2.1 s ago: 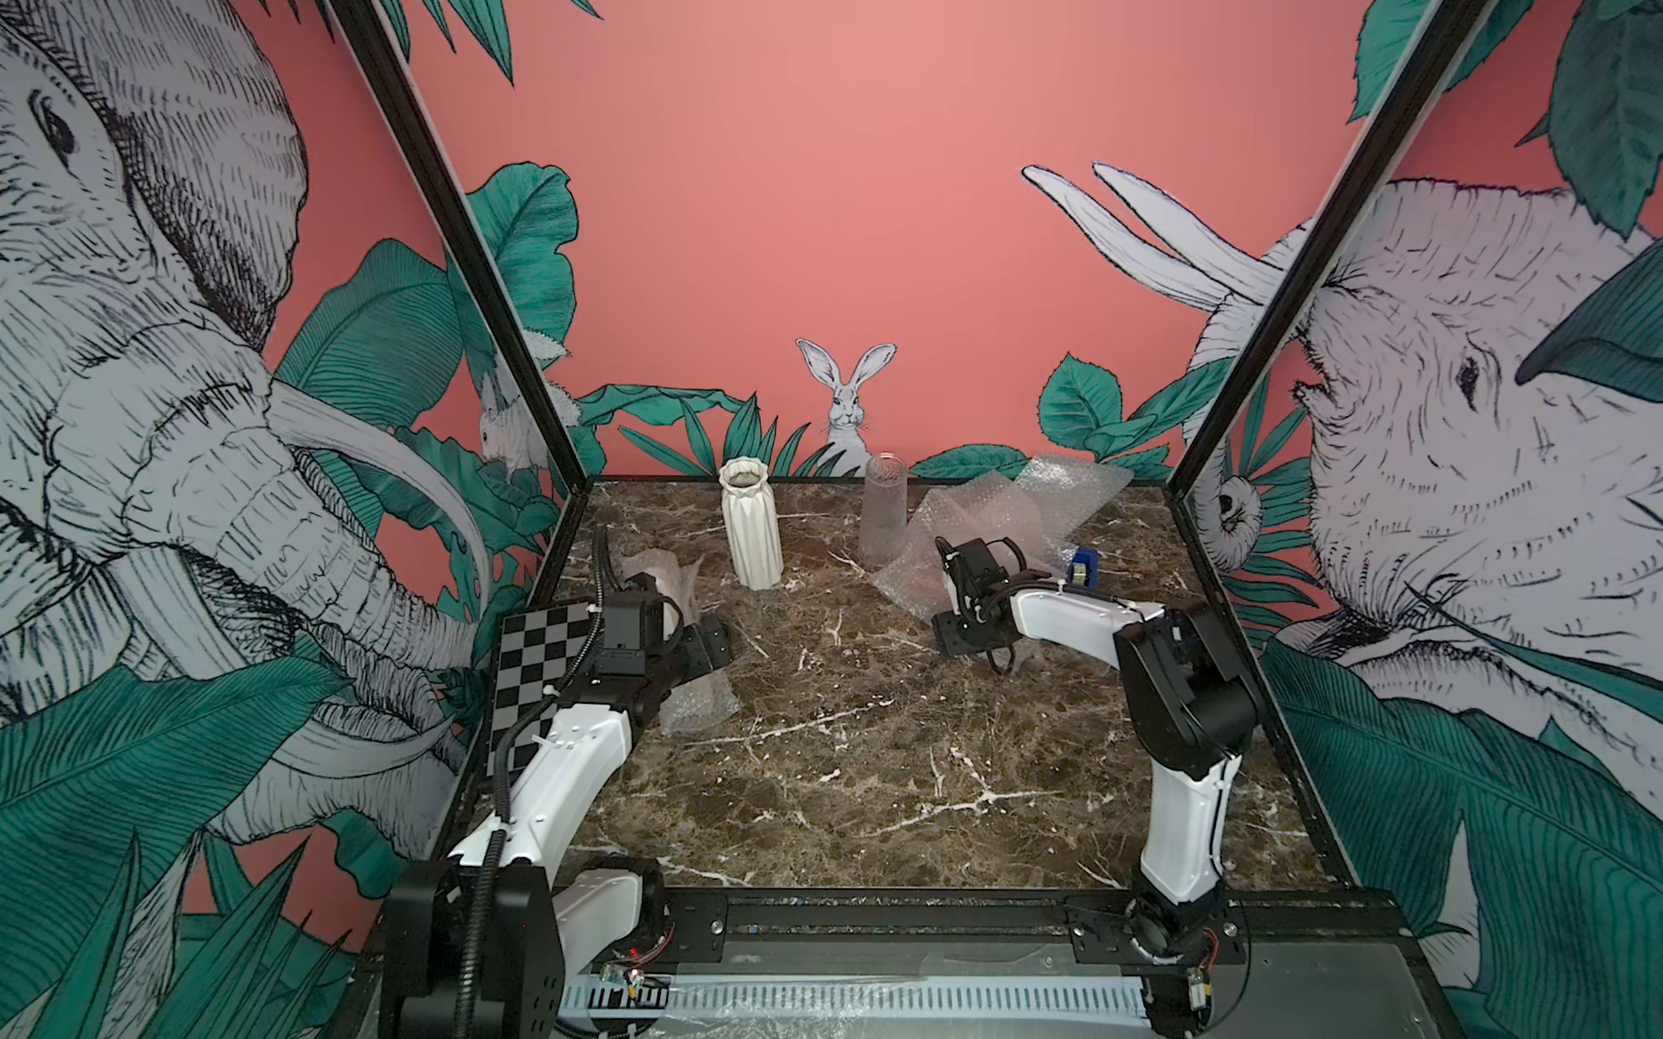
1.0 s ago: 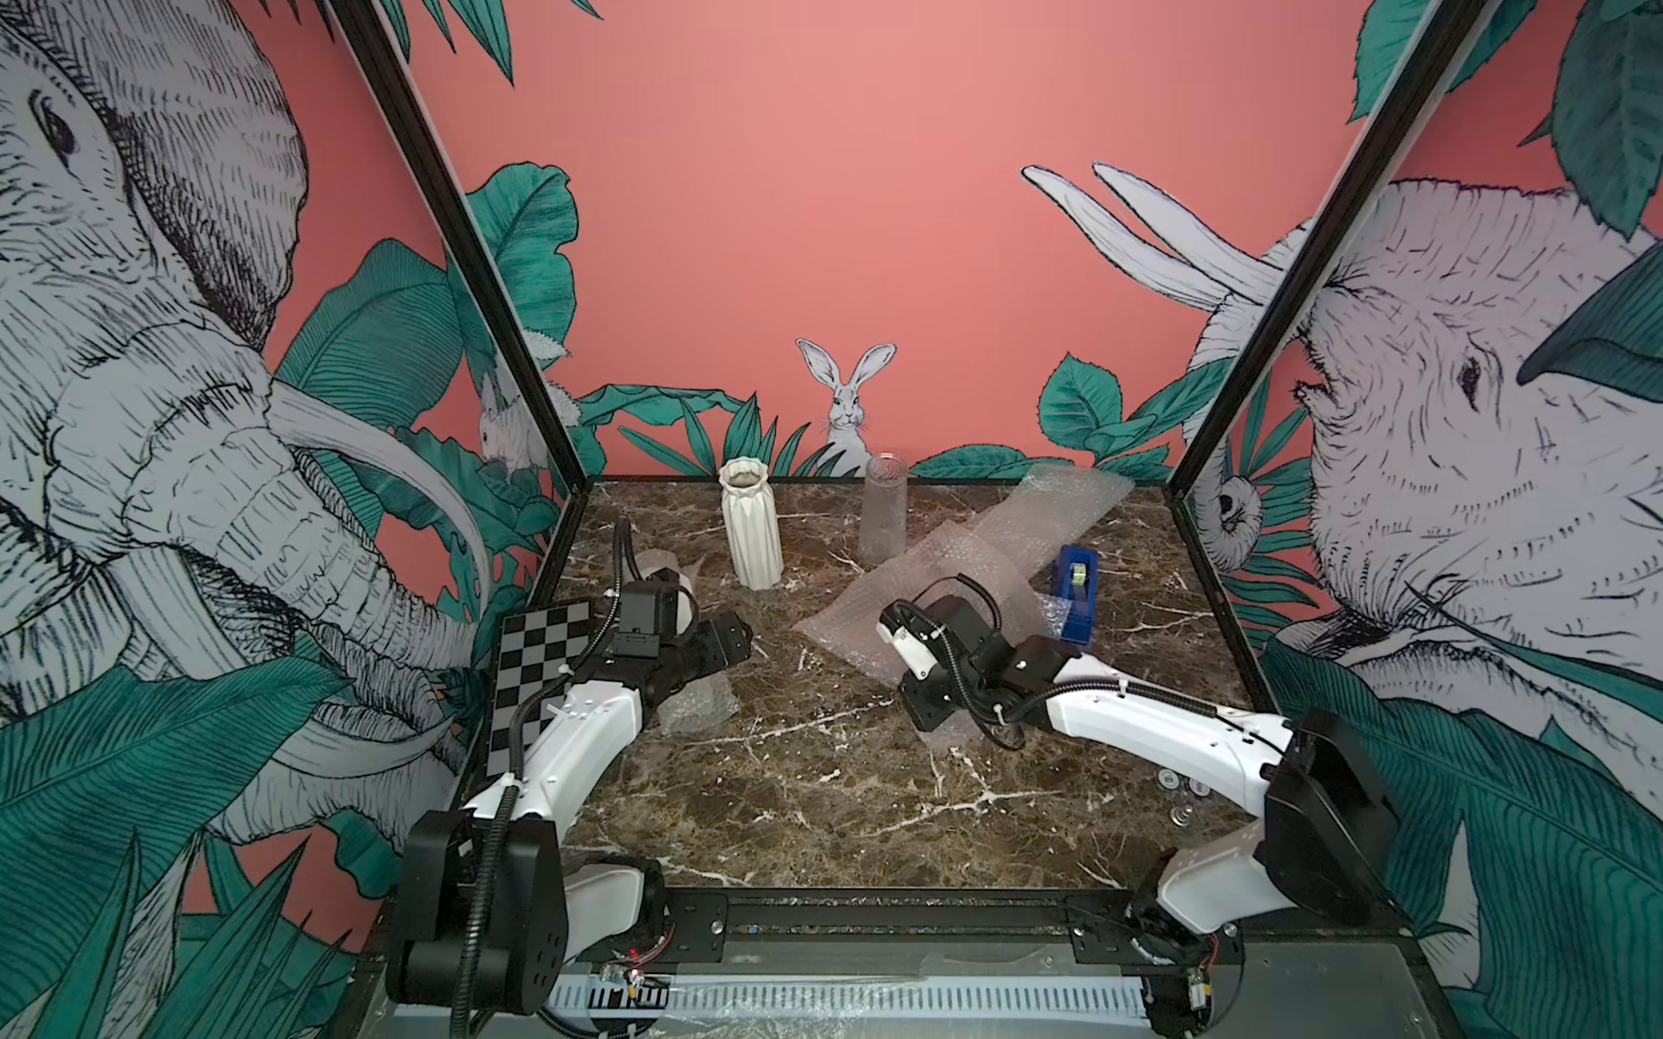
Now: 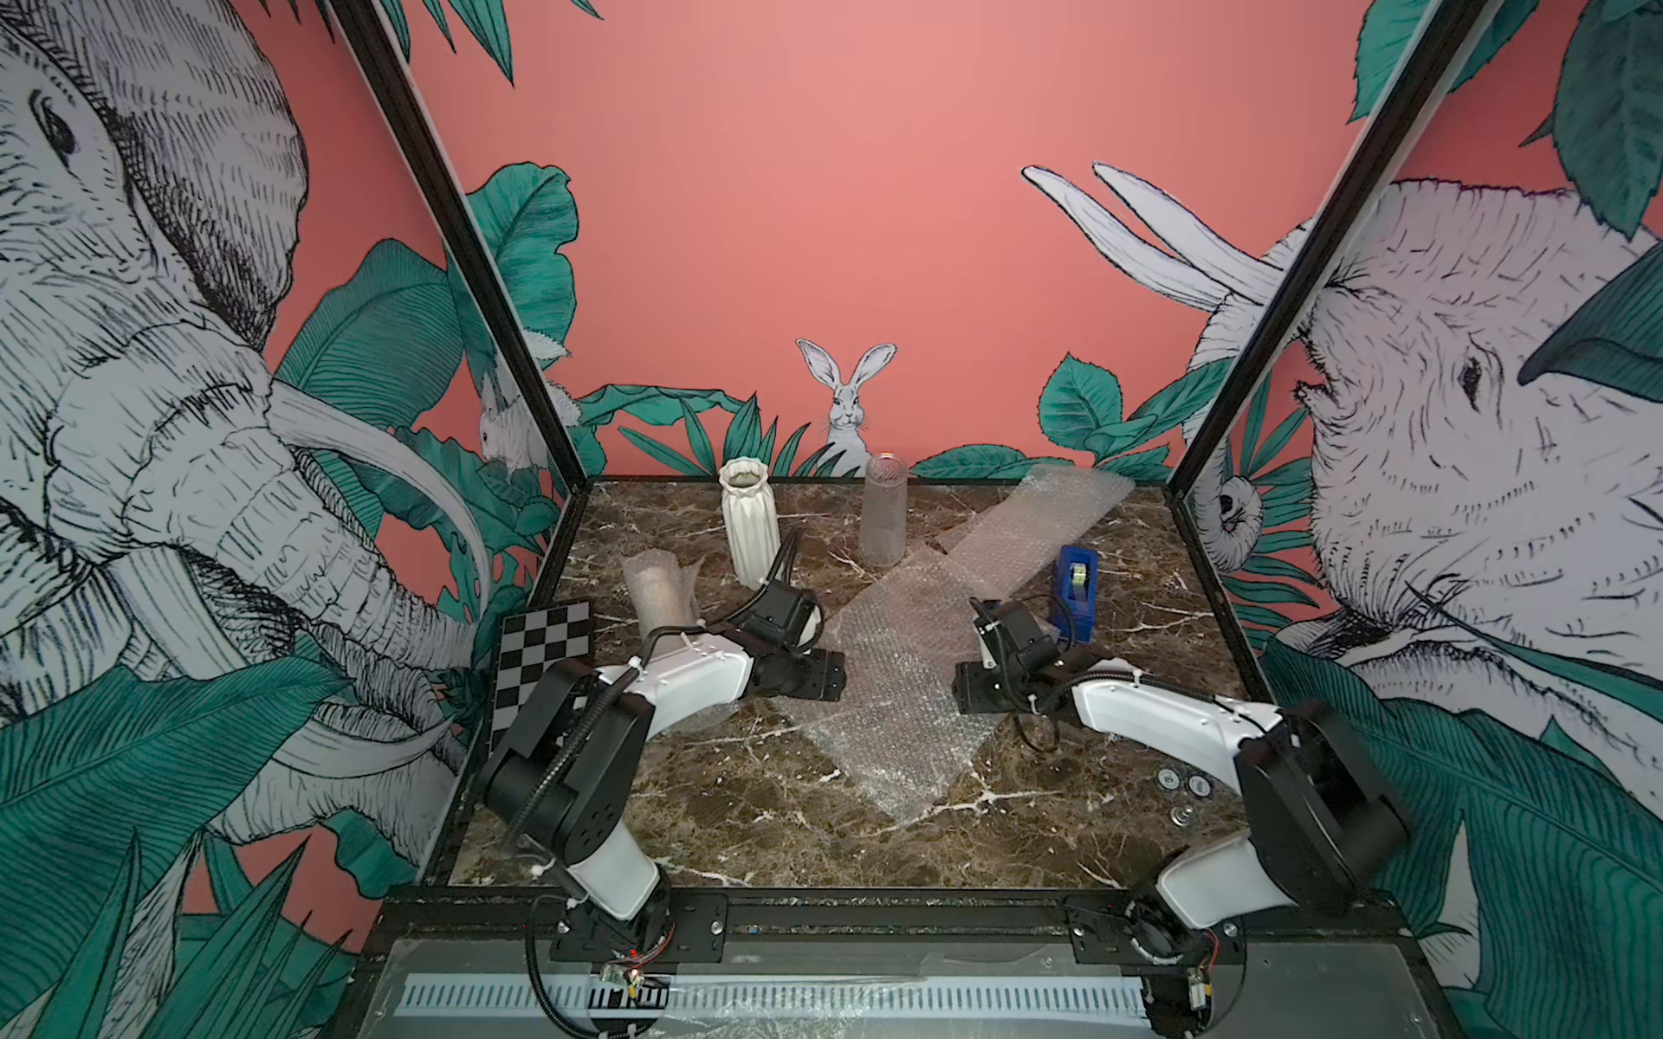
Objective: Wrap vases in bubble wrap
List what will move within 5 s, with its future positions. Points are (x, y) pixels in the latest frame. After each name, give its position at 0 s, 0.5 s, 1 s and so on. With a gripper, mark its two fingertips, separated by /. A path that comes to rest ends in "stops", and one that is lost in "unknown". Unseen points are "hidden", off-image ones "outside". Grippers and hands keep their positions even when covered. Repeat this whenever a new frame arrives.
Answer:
left gripper: (842, 696)/(844, 660) (844, 750)/(851, 712) (838, 796)/(846, 755) (849, 793)/(861, 747) (809, 665)/(811, 620) (775, 588)/(775, 546) (778, 570)/(775, 529) (782, 561)/(777, 521) stops
right gripper: (959, 709)/(954, 670) (957, 703)/(951, 664) (937, 693)/(930, 654) (937, 681)/(927, 642) (953, 668)/(940, 629) (979, 686)/(968, 641) (983, 701)/(972, 655) (982, 708)/(970, 661) (981, 712)/(967, 665) (978, 714)/(961, 668) (960, 714)/(935, 667)

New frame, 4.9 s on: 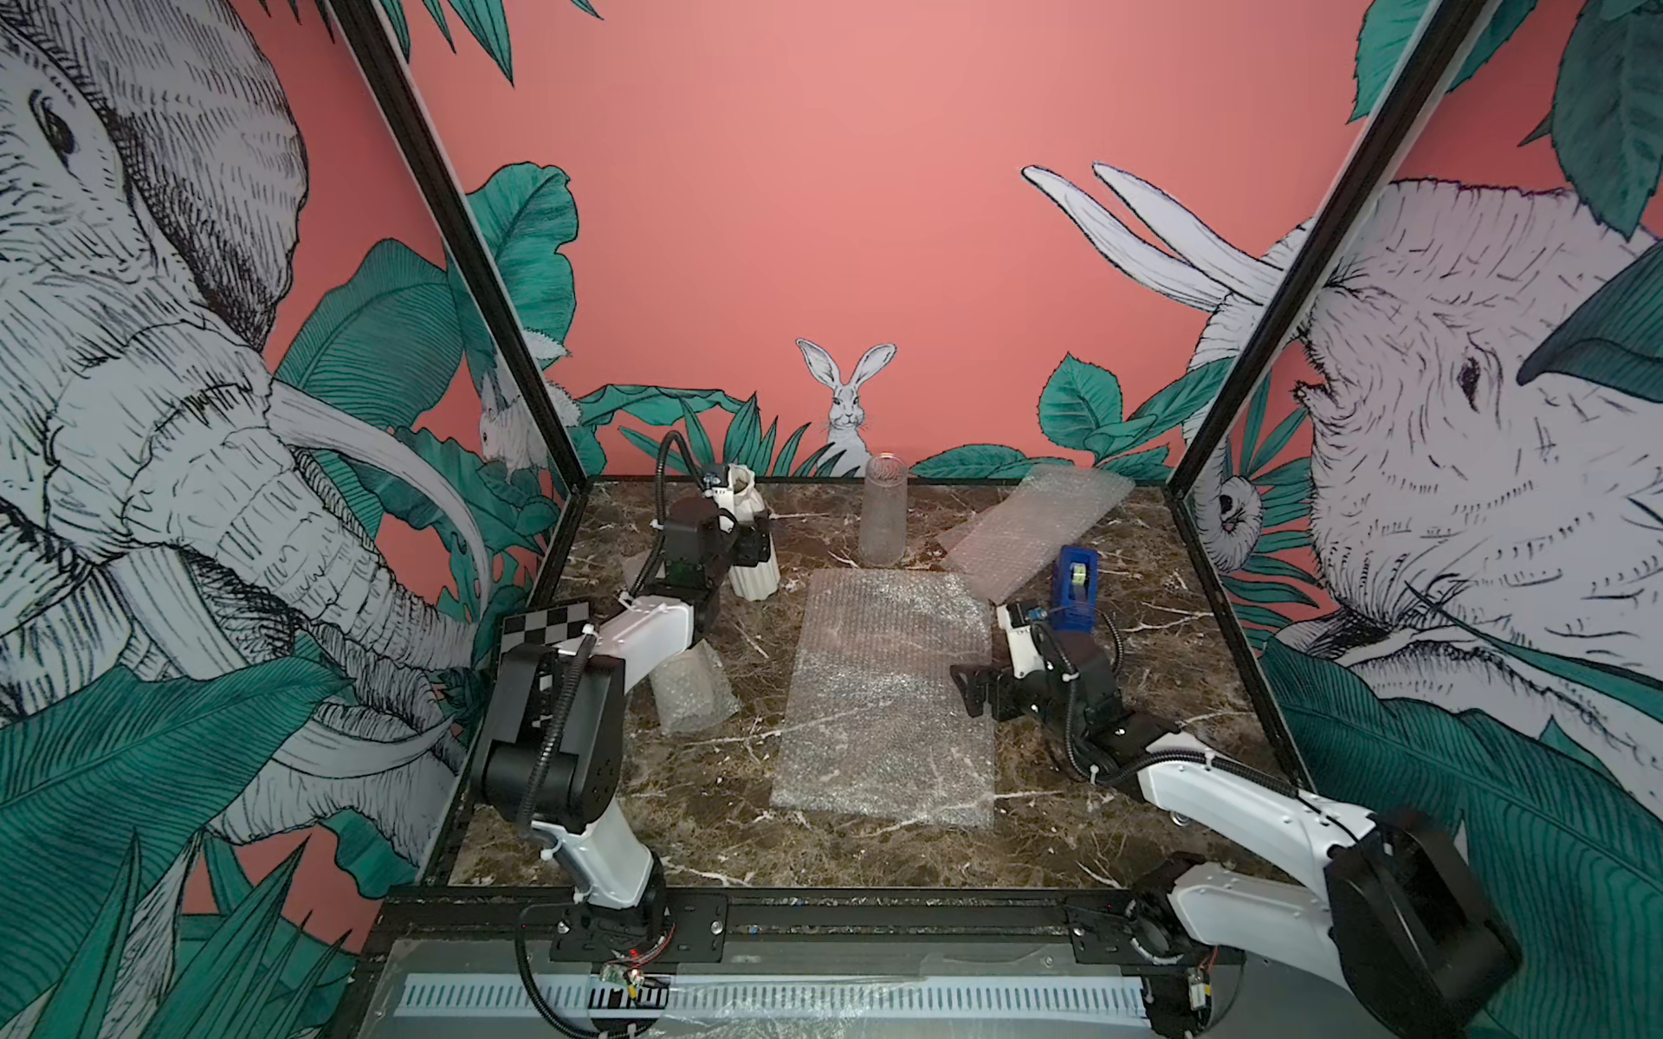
white ribbed vase: (746, 532) (766, 530) (828, 588) (869, 628) (884, 644) (917, 685) (906, 721) (899, 744) stops
left gripper: (769, 556)/(764, 517) (787, 556)/(782, 514) (843, 611)/(842, 570) (878, 647)/(881, 605) (883, 651)/(887, 609) (845, 655)/(850, 606) (792, 672)/(795, 627) (796, 695)/(801, 657) (798, 704)/(803, 668) (812, 731)/(818, 692) (818, 749)/(823, 712)
right gripper: (972, 714)/(951, 668) (928, 714)/(891, 665) (903, 711)/(867, 665) (889, 710)/(853, 666) (897, 715)/(862, 671) (920, 739)/(902, 696) (910, 761)/(917, 715) (905, 779)/(915, 737) (899, 784)/(909, 740) (899, 783)/(909, 741) (901, 825)/(904, 789)

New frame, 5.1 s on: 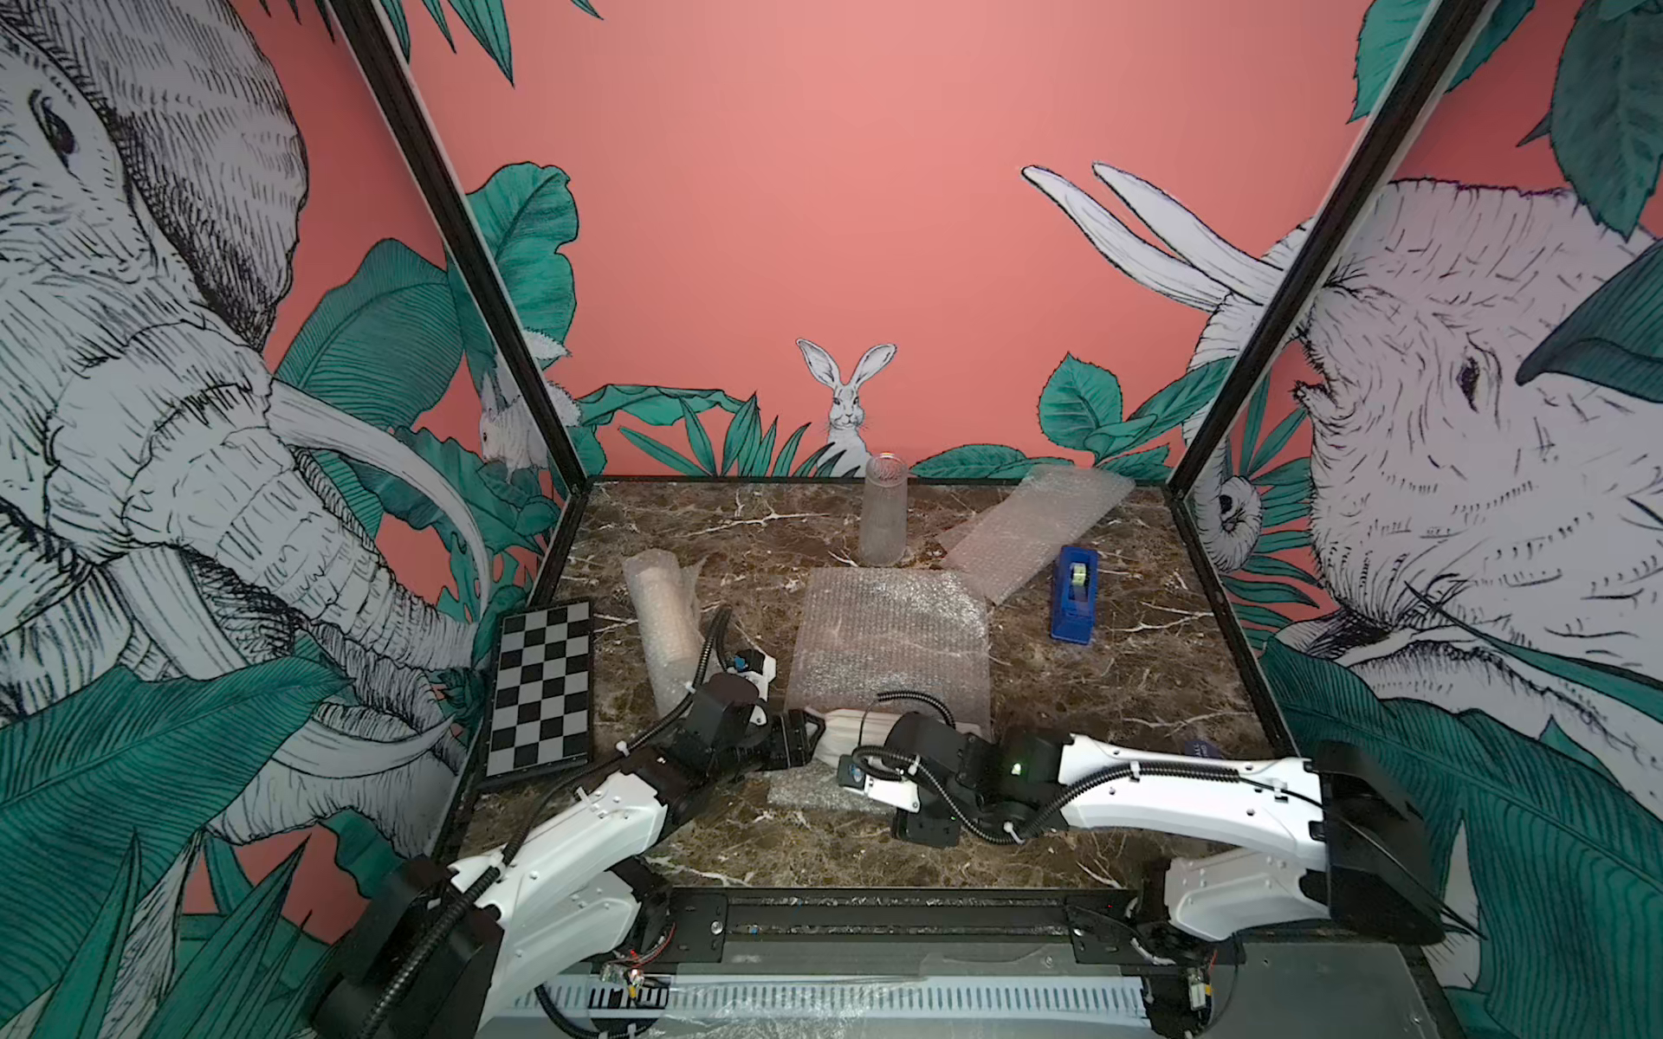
bubble wrap sheet: (886, 694) (886, 690) (888, 685) (889, 677) (889, 667) stops
white ribbed vase: (894, 743) (896, 739) (898, 735) (899, 726) (899, 717) stops
left gripper: (819, 753)/(824, 717) (820, 746)/(827, 709) (823, 737)/(830, 700) (827, 725)/(833, 688) (832, 714)/(837, 678) (834, 712)/(839, 676) (833, 707)/(838, 669) (832, 702)/(837, 662) (827, 720)/(835, 676) (823, 758)/(835, 711) (843, 744)/(848, 694)
right gripper: (902, 839)/(902, 805) (879, 820)/(866, 789) (867, 804)/(851, 776) (872, 785)/(853, 759) (871, 768)/(852, 742) (873, 758)/(855, 730) (879, 755)/(859, 725) (887, 754)/(865, 721) (896, 752)/(871, 716) (905, 747)/(880, 708) (907, 745)/(888, 704)

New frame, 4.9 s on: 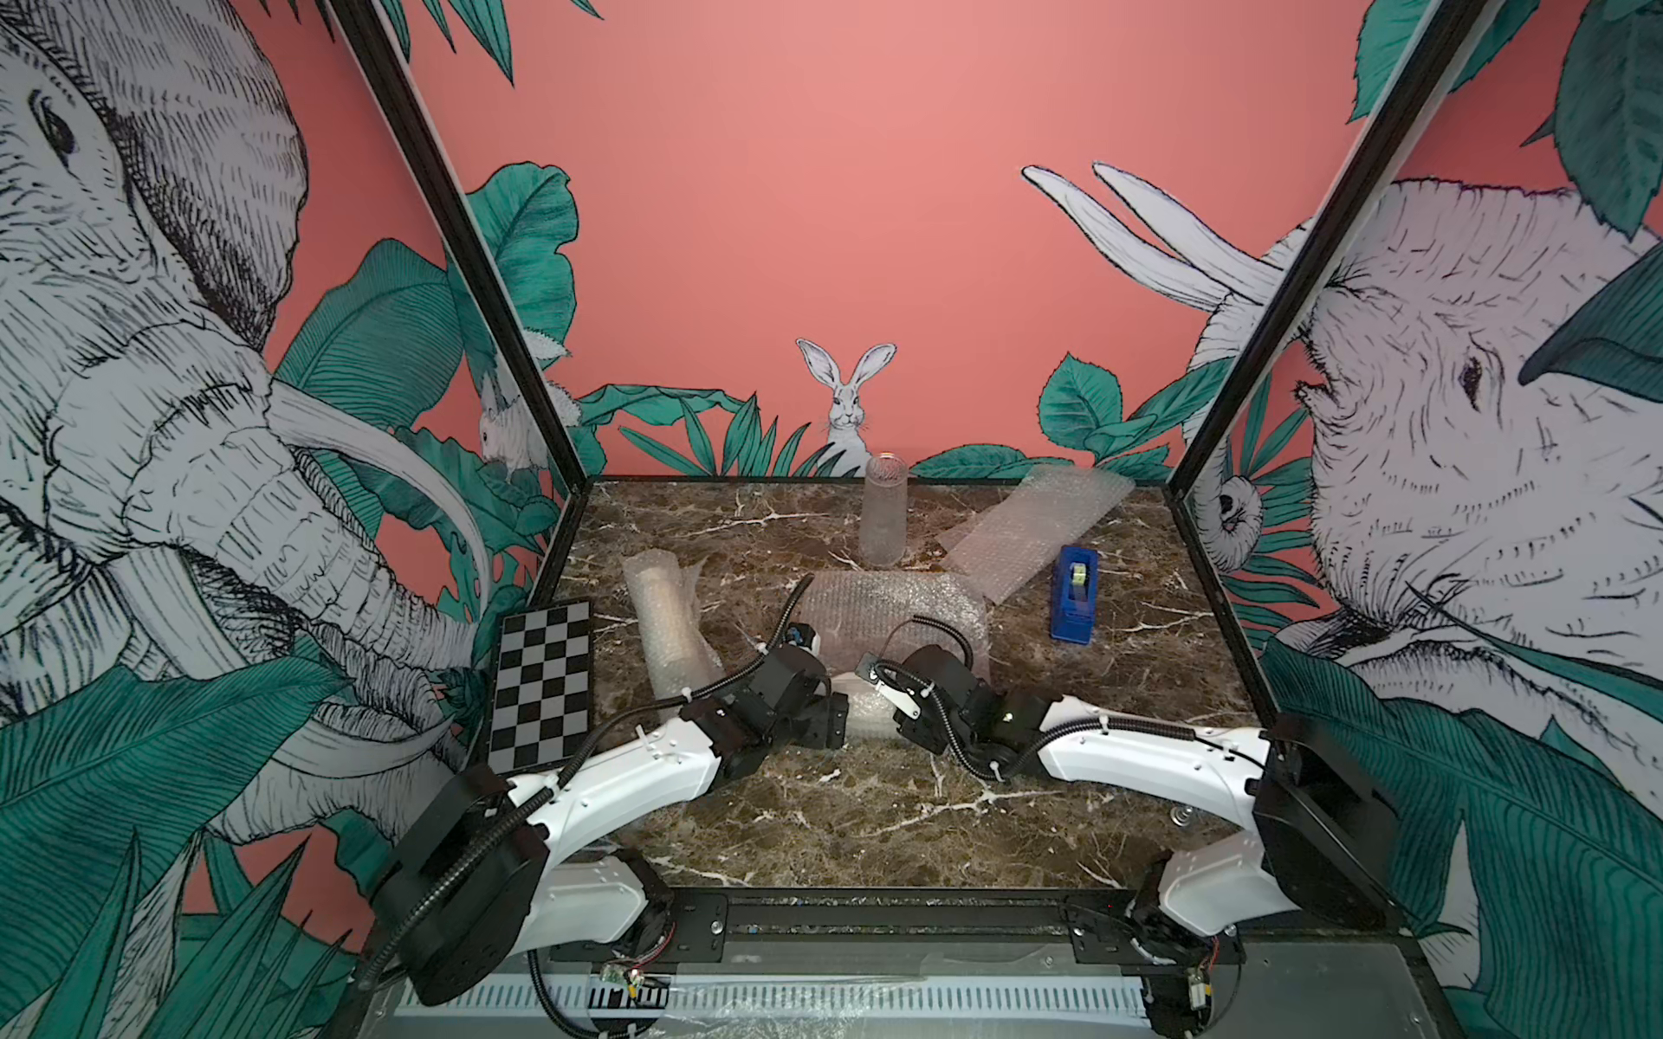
left gripper: (842, 745)/(847, 696) (847, 736)/(851, 687) (853, 726)/(856, 679) (855, 715)/(857, 668) (853, 699)/(854, 654) (848, 680)/(848, 634) (834, 657)/(831, 612) (819, 661)/(813, 617) (820, 673)/(814, 629) (836, 662)/(829, 620) (844, 647)/(838, 608)
right gripper: (907, 743)/(886, 701) (908, 756)/(895, 715) (909, 769)/(903, 729) (908, 765)/(907, 726) (909, 749)/(907, 711) (908, 729)/(907, 693) (904, 717)/(908, 681) (899, 717)/(891, 683) (886, 721)/(864, 687) (868, 719)/(846, 685) (865, 713)/(837, 683)

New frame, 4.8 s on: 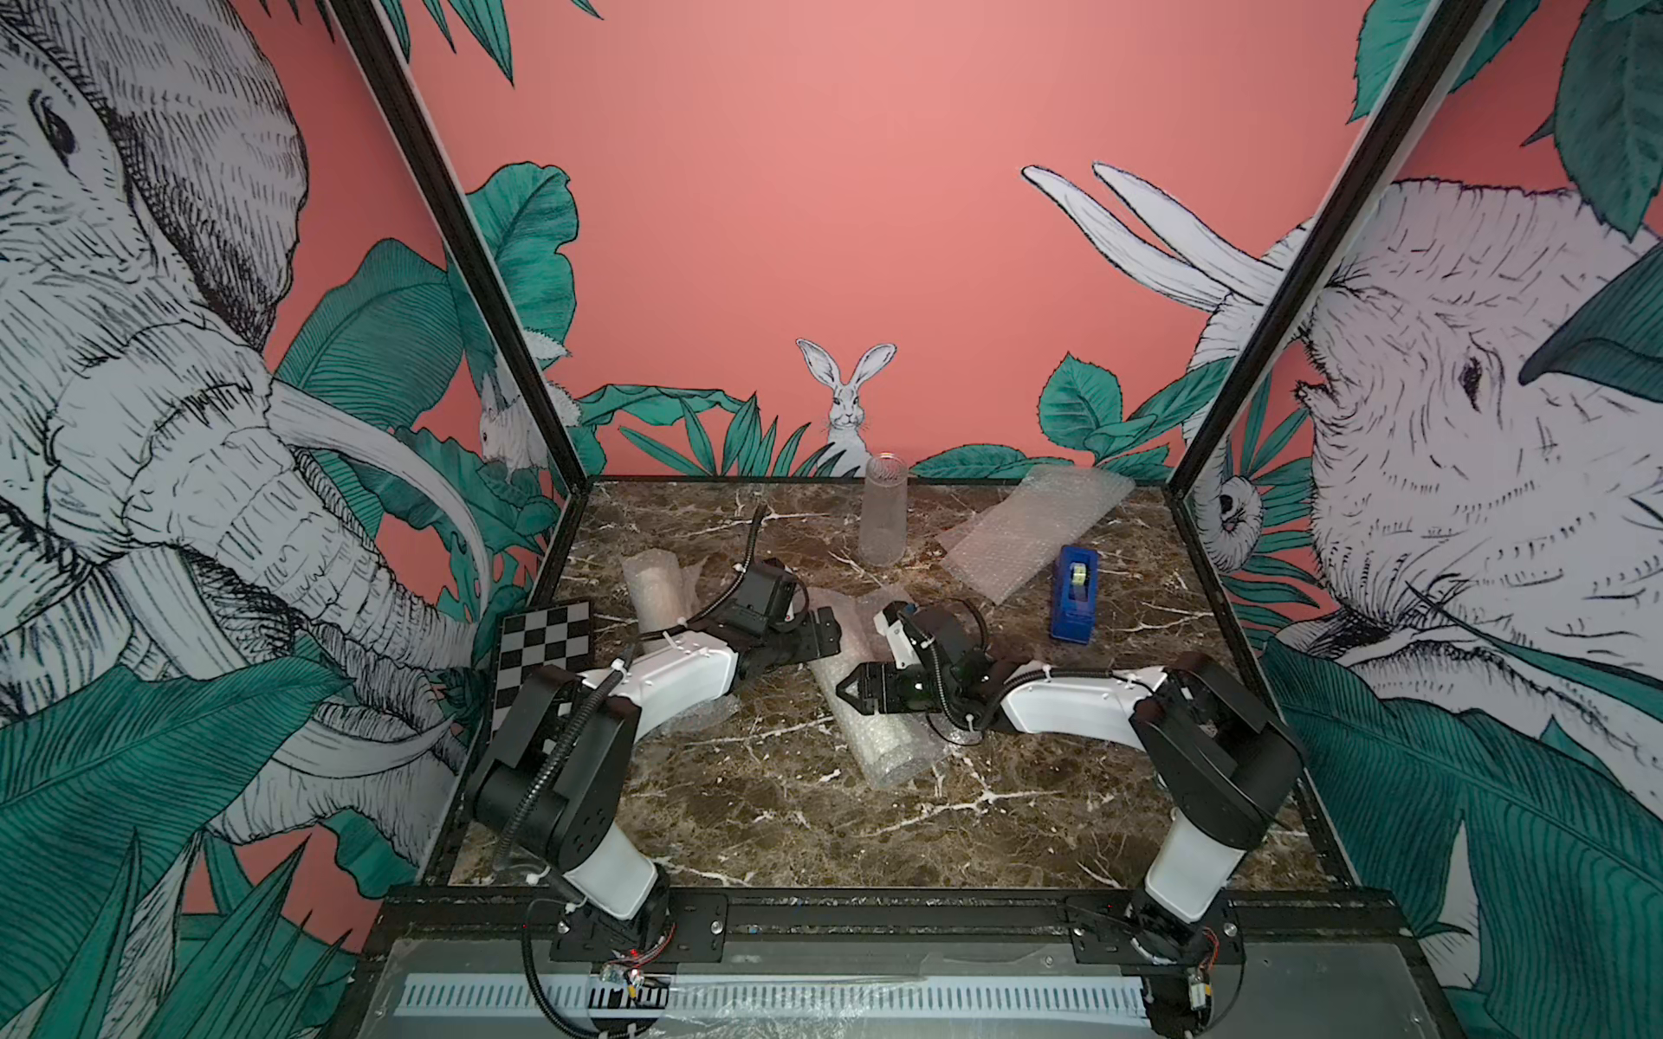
right gripper: (865, 714)/(839, 683) (866, 713)/(836, 684) (876, 724)/(848, 692) (889, 744)/(864, 707) (857, 755)/(837, 711) (863, 754)/(843, 712) (873, 743)/(852, 701) (879, 731)/(850, 693) (886, 727)/(857, 691) (884, 733)/(858, 695) (865, 747)/(845, 705)

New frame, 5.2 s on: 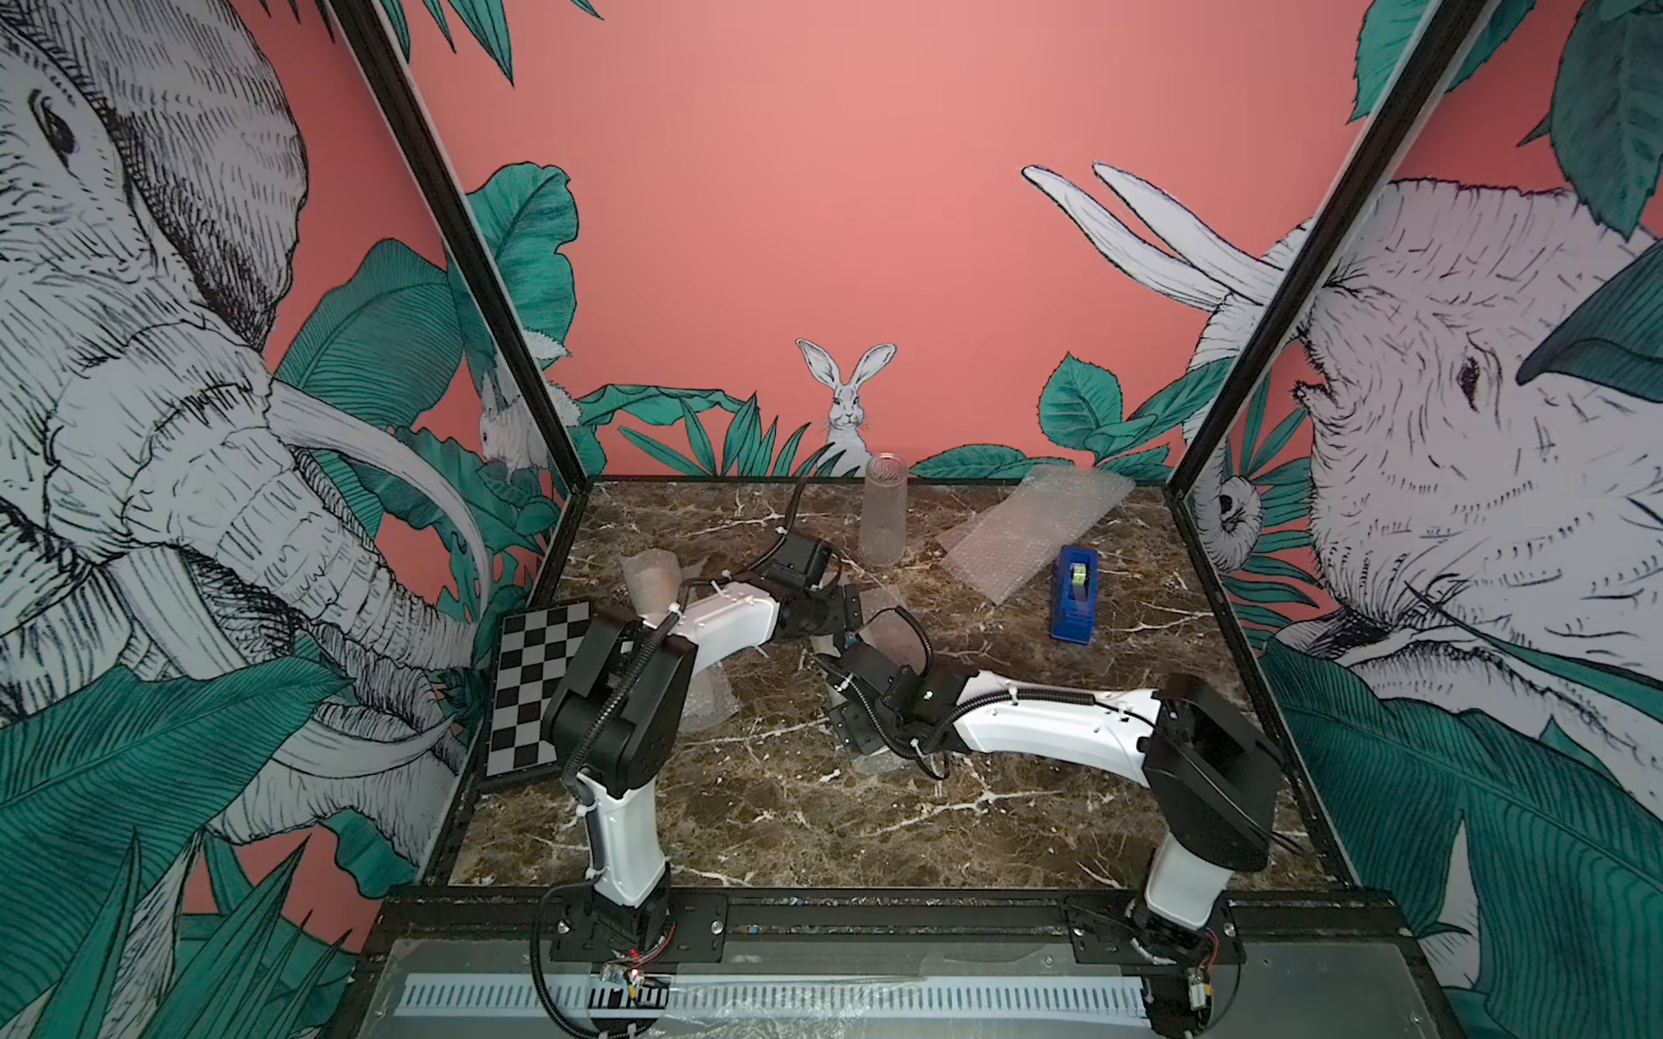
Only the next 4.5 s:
right gripper: (857, 753)/(839, 709) (873, 735)/(852, 694) (873, 727)/(847, 691) (907, 713)/(880, 676) (928, 677)/(905, 649) (916, 674)/(895, 647) (898, 677)/(875, 646) (891, 673)/(870, 642) stops

